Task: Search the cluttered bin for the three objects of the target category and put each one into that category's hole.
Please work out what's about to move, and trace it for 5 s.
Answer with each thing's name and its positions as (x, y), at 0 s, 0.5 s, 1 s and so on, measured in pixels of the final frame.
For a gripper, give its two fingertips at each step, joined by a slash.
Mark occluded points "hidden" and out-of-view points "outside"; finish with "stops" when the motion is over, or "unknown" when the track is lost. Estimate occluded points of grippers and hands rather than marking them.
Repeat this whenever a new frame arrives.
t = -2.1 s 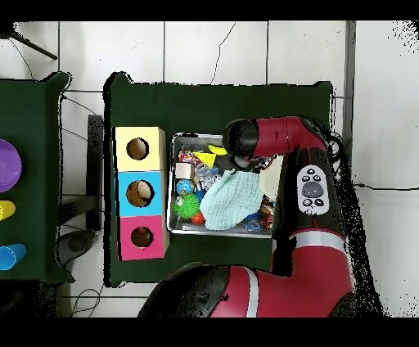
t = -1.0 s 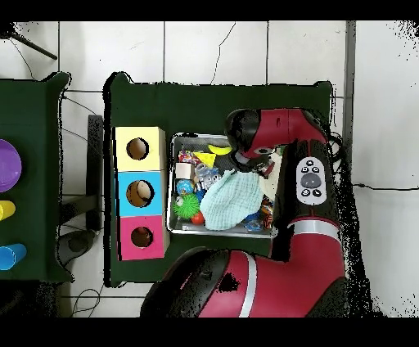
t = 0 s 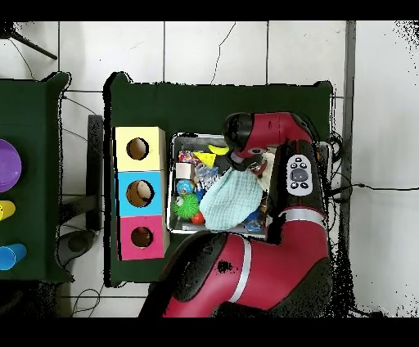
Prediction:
gripper: (251, 168)/(261, 174) (250, 167)/(259, 173) (246, 163)/(256, 168) (249, 160)/(259, 163) (250, 159)/(260, 162) (246, 163)/(257, 167) (245, 163)/(256, 168) (241, 165)/(251, 171) (237, 170)/(246, 176) (234, 169)/(244, 176) (238, 167)/(247, 174)

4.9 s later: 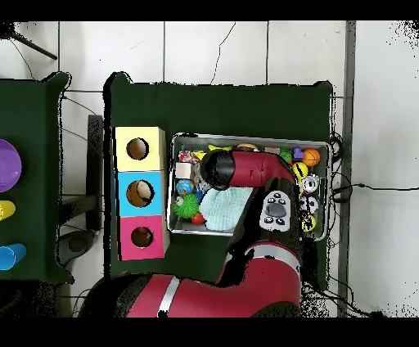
gripper: (237, 166)/(246, 174) (241, 168)/(250, 176) (239, 164)/(248, 171) (237, 161)/(246, 168) (239, 156)/(248, 165) (240, 152)/(248, 162) (241, 153)/(249, 163) (246, 156)/(253, 166) (250, 157)/(257, 167) (246, 158)/(253, 168) (246, 159)/(253, 170)

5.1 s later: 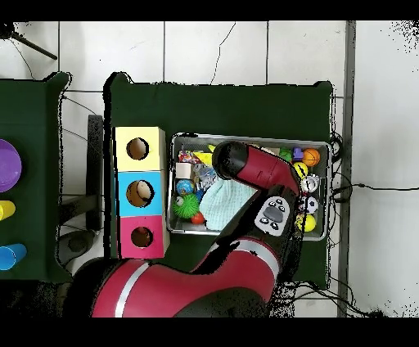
gripper: (247, 159)/(253, 170) (247, 157)/(253, 168) (247, 153)/(253, 163) (250, 153)/(256, 163) (258, 147)/(264, 158) (259, 141)/(265, 152) (257, 136)/(262, 148) (255, 136)/(257, 149) (252, 143)/(253, 155) (241, 153)/(242, 166) (250, 155)/(250, 168)

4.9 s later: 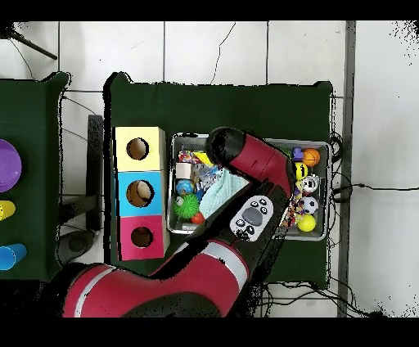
gripper: (247, 155)/(247, 168) (260, 157)/(259, 170) (263, 161)/(262, 173) (260, 162)/(260, 174) (259, 161)/(259, 173) (259, 158)/(259, 170) (266, 148)/(265, 161) (273, 141)/(273, 153) (265, 140)/(266, 152) (258, 139)/(258, 151) (257, 139)/(258, 151)

